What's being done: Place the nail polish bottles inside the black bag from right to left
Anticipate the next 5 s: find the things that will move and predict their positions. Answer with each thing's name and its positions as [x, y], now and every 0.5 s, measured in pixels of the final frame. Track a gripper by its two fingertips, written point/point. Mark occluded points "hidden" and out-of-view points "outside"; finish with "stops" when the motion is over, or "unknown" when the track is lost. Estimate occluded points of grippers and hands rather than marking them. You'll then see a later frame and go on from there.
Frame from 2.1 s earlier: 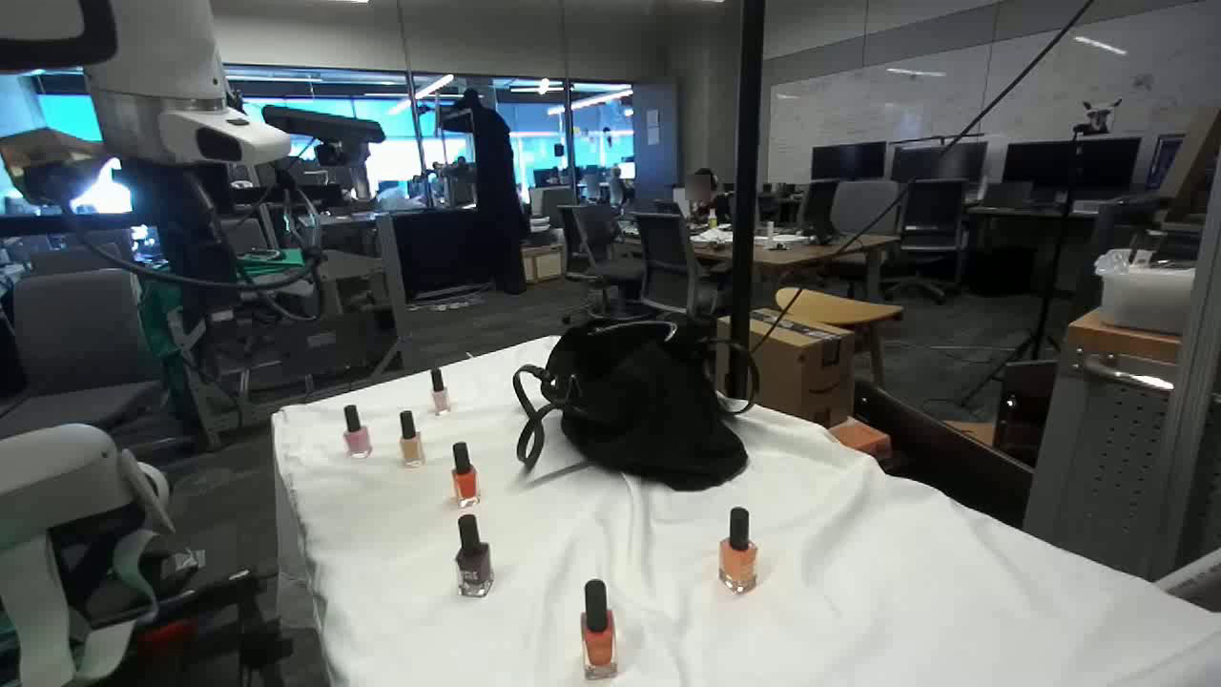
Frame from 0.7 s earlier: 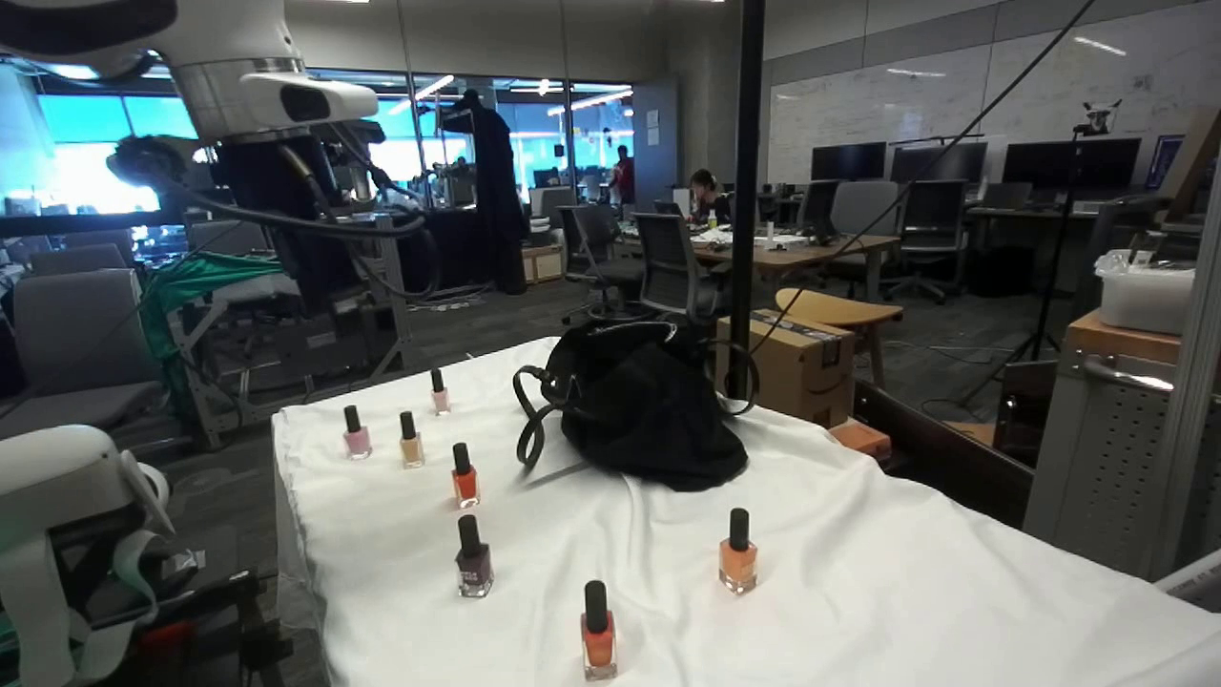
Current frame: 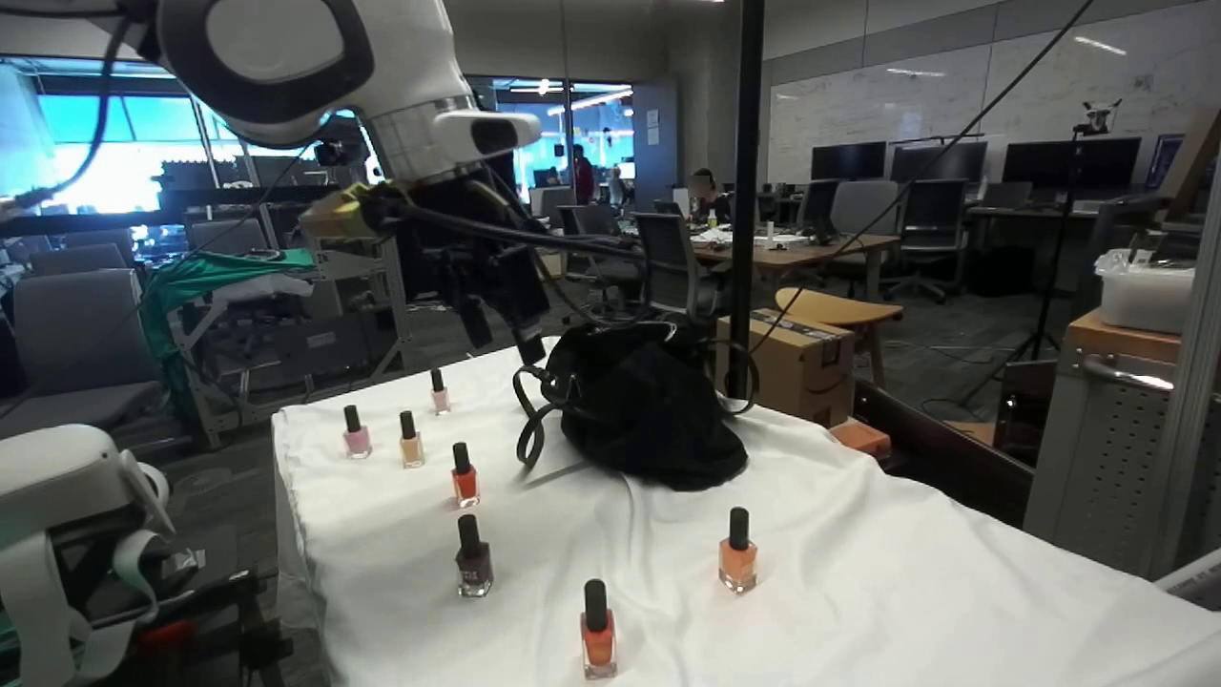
gripper: [532, 359]/[484, 345] [638, 412]/[575, 401] [708, 476]/[634, 459] [735, 518]/[663, 488] [763, 547]/[690, 510] [774, 572]/[700, 531] [781, 589]/[708, 546] [778, 590]/[705, 546] [774, 588]/[700, 544] [760, 589]/[710, 558] [747, 584]/[715, 565]

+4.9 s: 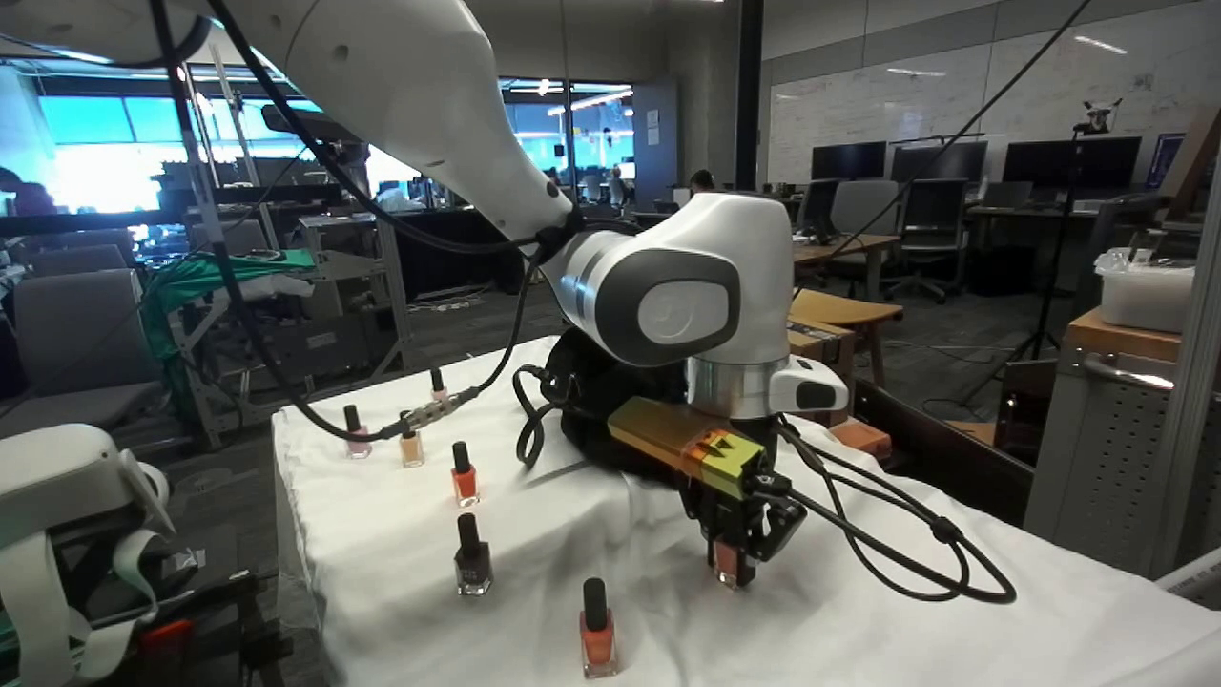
peach nail polish bottle: [729, 550] [704, 516] [629, 435] [552, 351] [555, 333] [580, 332] hidden hidden hidden hidden hidden
gripper: [748, 584]/[717, 565] [726, 555]/[696, 537] [655, 442]/[628, 434] [571, 361]/[548, 361] [555, 341]/[534, 343] [596, 343]/[576, 344] [634, 346]/[614, 347] [654, 344]/[622, 345] [652, 335]/[606, 336] [589, 321]/[544, 318] [532, 342]/[492, 331]

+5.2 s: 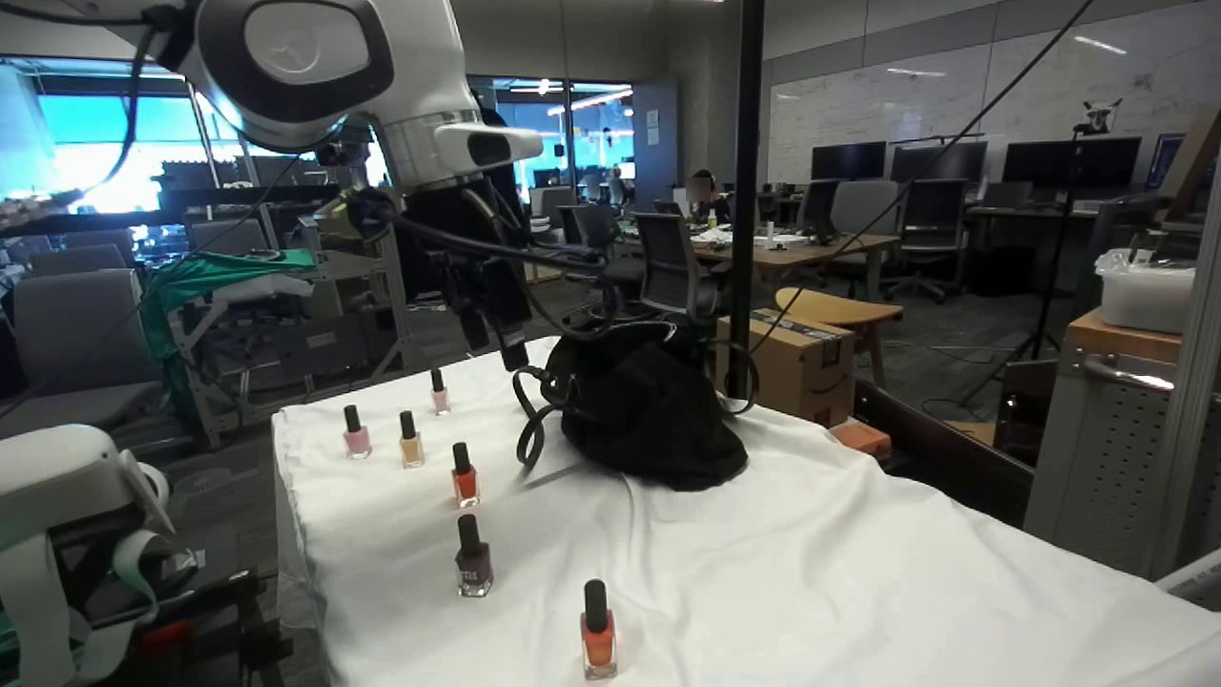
gripper: [520, 366]/[483, 349] [503, 461]/[475, 421] [520, 545]/[496, 489] [529, 603]/[509, 535] [545, 637]/[524, 561] [575, 679]/[553, 592] outside/[564, 616] outside/[576, 605] [627, 654]/[596, 570] [627, 659]/[593, 576] [620, 683]/[587, 598]

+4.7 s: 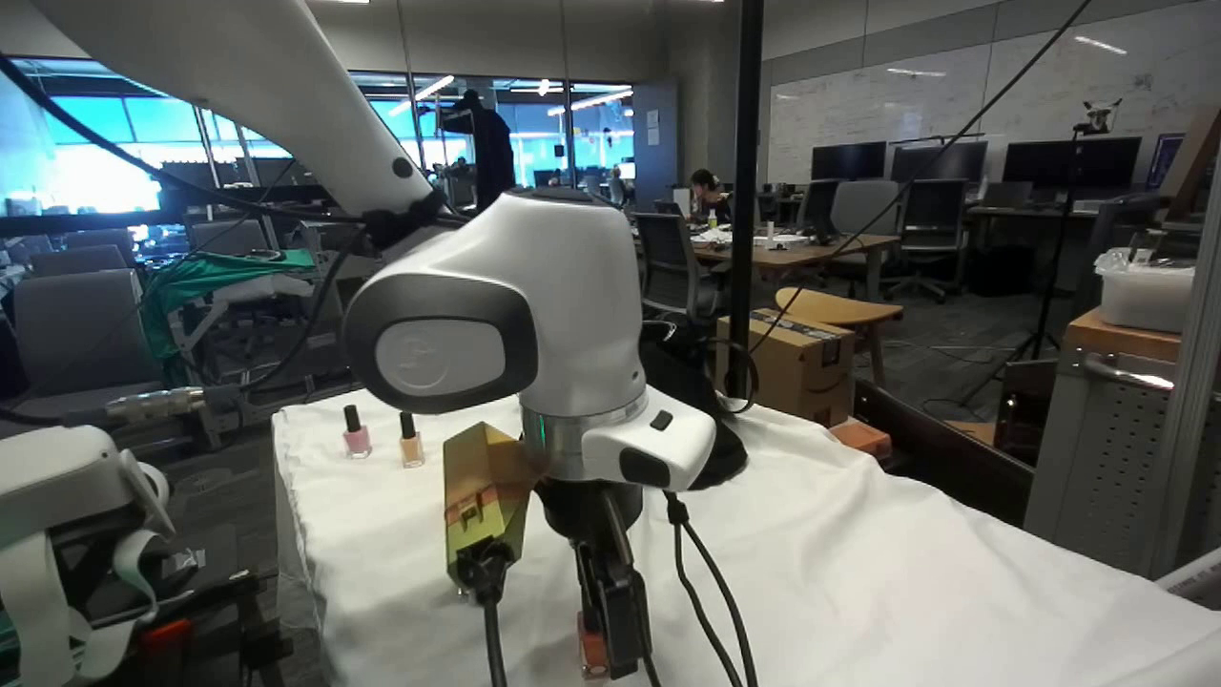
burnt orange nail polish bottle: [597, 634] [597, 634] [596, 632] [591, 622] [590, 591] [587, 527] [582, 410] [582, 379] [582, 347] [594, 329] [614, 334]
gripper: [624, 669]/[591, 585] [619, 683]/[586, 598] [616, 681]/[586, 605] [606, 668]/[592, 631] [602, 664]/[586, 630] [616, 556]/[597, 537] [608, 412]/[588, 409] [585, 344]/[566, 347] [588, 327]/[569, 332] [617, 333]/[598, 338] [649, 342]/[629, 347]

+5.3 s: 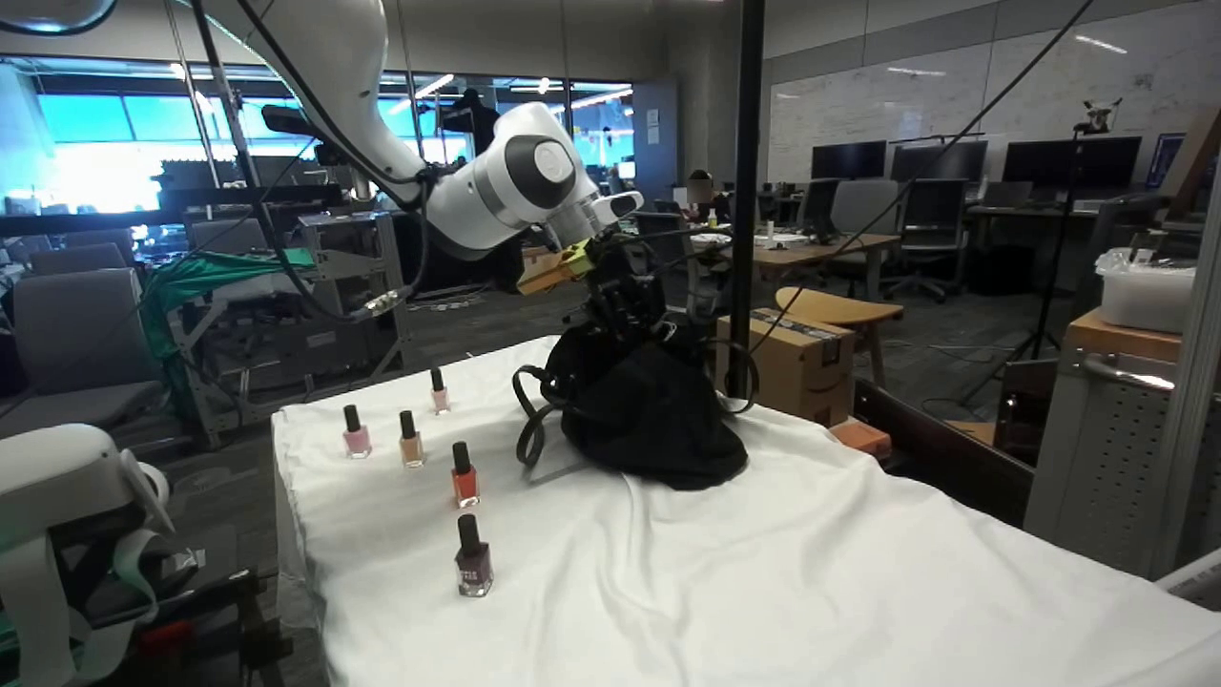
gripper: [663, 345]/[638, 351] [672, 338]/[628, 349] [624, 337]/[578, 345] [549, 344]/[507, 342] [488, 410]/[464, 384] [444, 490]/[441, 441] [422, 524]/[433, 465] [424, 554]/[439, 491] [440, 586]/[455, 520] [464, 598]/[477, 532] [474, 596]/[486, 531]

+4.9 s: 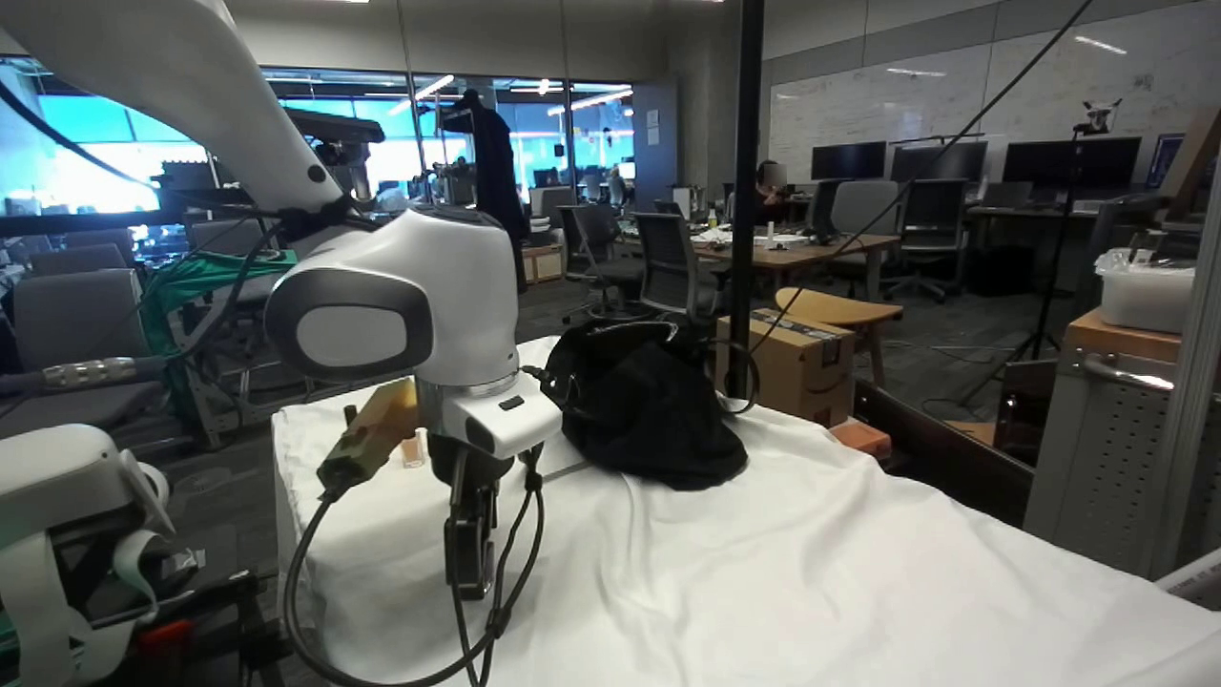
dark purple nail polish bottle: [473, 559] [473, 559] [471, 558] [468, 555] [462, 552] [467, 489] [485, 393] [502, 340] [519, 319] [561, 328] [589, 328]
gripper: [474, 595]/[486, 530] [465, 598]/[478, 532] [464, 598]/[476, 534] [467, 590]/[474, 554] [459, 588]/[464, 560] [468, 524]/[468, 506] [499, 404]/[494, 396] [509, 338]/[501, 337] [533, 330]/[524, 331] [575, 341]/[564, 342] [604, 337]/[592, 339]

